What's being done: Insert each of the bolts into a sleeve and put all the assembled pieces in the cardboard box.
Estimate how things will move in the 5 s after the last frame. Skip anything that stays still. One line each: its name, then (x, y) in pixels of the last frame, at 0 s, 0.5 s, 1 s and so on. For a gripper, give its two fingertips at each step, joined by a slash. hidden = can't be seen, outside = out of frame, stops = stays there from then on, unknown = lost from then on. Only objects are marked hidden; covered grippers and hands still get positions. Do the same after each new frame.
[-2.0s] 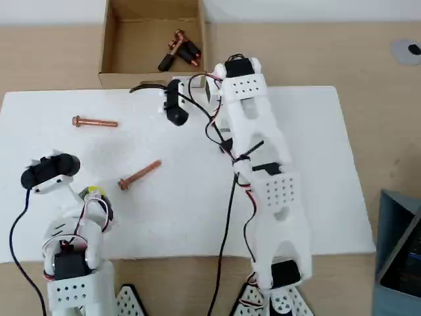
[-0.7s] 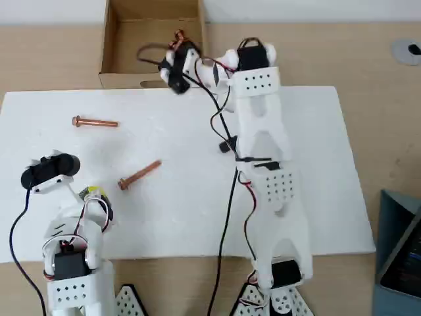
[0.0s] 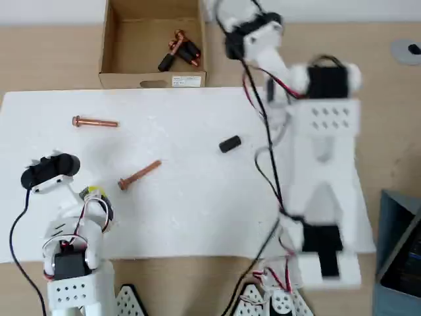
copper bolt: (95, 122) (95, 122) (95, 122) (95, 122) (95, 122) (95, 122) (94, 122) (96, 125) (108, 115) (122, 103) (124, 131)
left gripper: (86, 191)/(91, 188) (73, 167)/(78, 166) (73, 147)/(84, 141) (77, 135)/(93, 111) (80, 128)/(93, 108) (82, 124)/(91, 111) (84, 124)/(91, 114) (86, 125)/(90, 117) (97, 111)/(102, 104) (109, 93)/(117, 88) (111, 115)/(121, 112)
right gripper: (276, 109)/(287, 103) (308, 145)/(320, 144) (317, 166)/(331, 167) (323, 180)/(336, 182) (324, 183)/(337, 186) (324, 184)/(337, 186) (324, 184)/(337, 186) (324, 184)/(337, 186) (325, 182)/(338, 185) (324, 180)/(337, 182) (317, 180)/(331, 181)

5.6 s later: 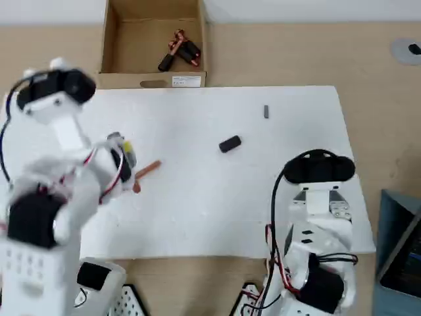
copper bolt: (126, 165) (125, 177) (129, 159) (144, 157) (161, 167) (177, 184) (184, 193) (185, 195) (190, 197) (194, 200) (224, 180)
black sleeve: hidden hidden (210, 185) (201, 187) (193, 191) (191, 195) (190, 196) (190, 196) (190, 196) (191, 197) hidden
left gripper: (113, 142)/(126, 142) (107, 166)/(122, 159) (107, 152)/(122, 142) (121, 150)/(137, 140) (140, 156)/(156, 148) (157, 172)/(174, 166) (164, 181)/(182, 178) (164, 182)/(183, 180) (154, 189)/(175, 188) (143, 188)/(147, 190) (99, 175)/(104, 175)
right gripper: (310, 179)/(324, 179) (278, 173)/(292, 169) (225, 186)/(239, 176) (195, 193)/(209, 181) (186, 195)/(200, 182) (183, 197)/(197, 182) (183, 197)/(196, 183) (182, 197)/(196, 183) (182, 197)/(196, 183) (183, 197)/(197, 183) (211, 181)/(226, 169)

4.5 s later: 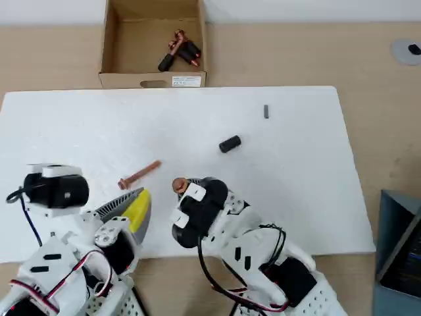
copper bolt: (194, 200) (224, 180) hidden hidden hidden hidden hidden hidden hidden (183, 74) (183, 74)
left gripper: (143, 188)/(147, 190) (99, 175)/(104, 175) (96, 194)/(102, 193) (92, 200)/(98, 198) (87, 195)/(93, 193) (84, 192)/(91, 191) stops
right gripper: (183, 197)/(197, 183) (211, 181)/(226, 169) (224, 149)/(239, 138) (203, 100)/(217, 92) (178, 68)/(190, 60) (173, 66)/(183, 59) (174, 71)/(185, 60) (177, 70)/(191, 55) (183, 69)/(200, 51) (202, 74)/(219, 51) (220, 105)/(230, 78)

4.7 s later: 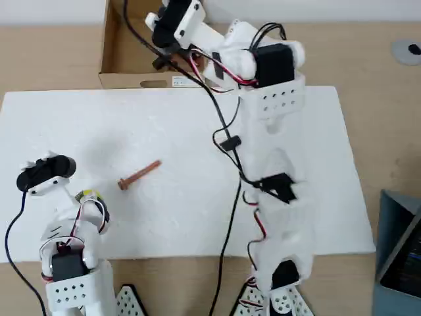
left gripper: (84, 192)/(91, 191) (84, 192)/(91, 191) (84, 192)/(91, 191) (84, 192)/(91, 191) (84, 192)/(91, 191) (84, 192)/(91, 191) (84, 192)/(91, 191) (84, 192)/(91, 191) (84, 192)/(91, 191) (80, 189)/(87, 188) (89, 183)/(97, 185)
right gripper: (209, 76)/(227, 51) (228, 125)/(232, 96) (234, 148)/(231, 120) (234, 154)/(229, 128) (234, 153)/(228, 132) (234, 152)/(229, 138) (236, 144)/(234, 132) (239, 135)/(239, 123) (277, 124)/(287, 116) (315, 143)/(327, 143) (322, 157)/(335, 158)

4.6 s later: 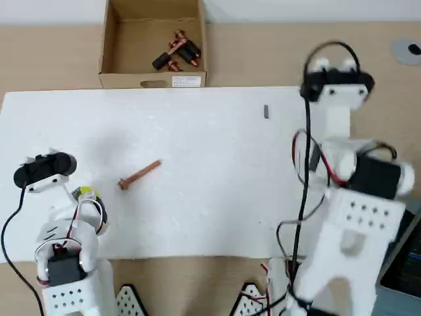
copper bolt: (139, 174) (139, 174) (139, 174) (139, 174) (139, 174) (139, 174) (137, 172) (130, 163) (113, 144) (95, 145) (95, 158)
left gripper: (80, 188)/(86, 187) (92, 181)/(100, 184) (104, 175)/(114, 181) (114, 169)/(126, 179) (120, 168)/(134, 179) (124, 169)/(138, 180) (126, 172)/(136, 180) (123, 165)/(131, 171) (108, 151)/(119, 151) (96, 155)/(104, 146) (96, 160)/(102, 149)
right gripper: (322, 147)/(335, 148) (322, 160)/(335, 161) (322, 172)/(335, 174) (322, 183)/(336, 184) stops

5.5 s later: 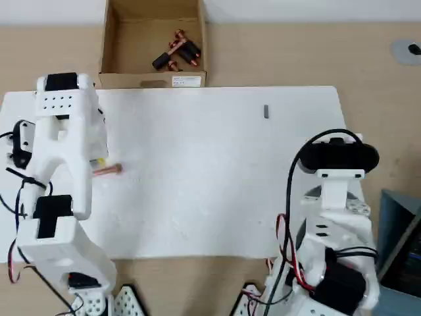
copper bolt: (100, 172) (97, 169) (97, 171) (97, 171) (97, 171) (97, 171) (98, 171) (100, 177) (94, 171) (84, 151) (84, 153)
left gripper: (99, 164)/(103, 153) (97, 160)/(112, 143) (91, 152)/(115, 142) (84, 150)/(103, 159) (80, 155)/(95, 174) (88, 160)/(101, 179) (97, 165)/(109, 184) (105, 169)/(112, 184) (103, 161)/(107, 170) (90, 139)/(98, 145) (82, 141)/(95, 143)
right gripper: (321, 183)/(335, 184) (321, 183)/(335, 184) (321, 183)/(335, 184) (321, 183)/(334, 184) (320, 184)/(334, 185) (320, 184)/(334, 185) (320, 184)/(334, 185) (320, 184)/(334, 185) (320, 184)/(334, 184) (317, 179)/(331, 179) (312, 176)/(327, 175)

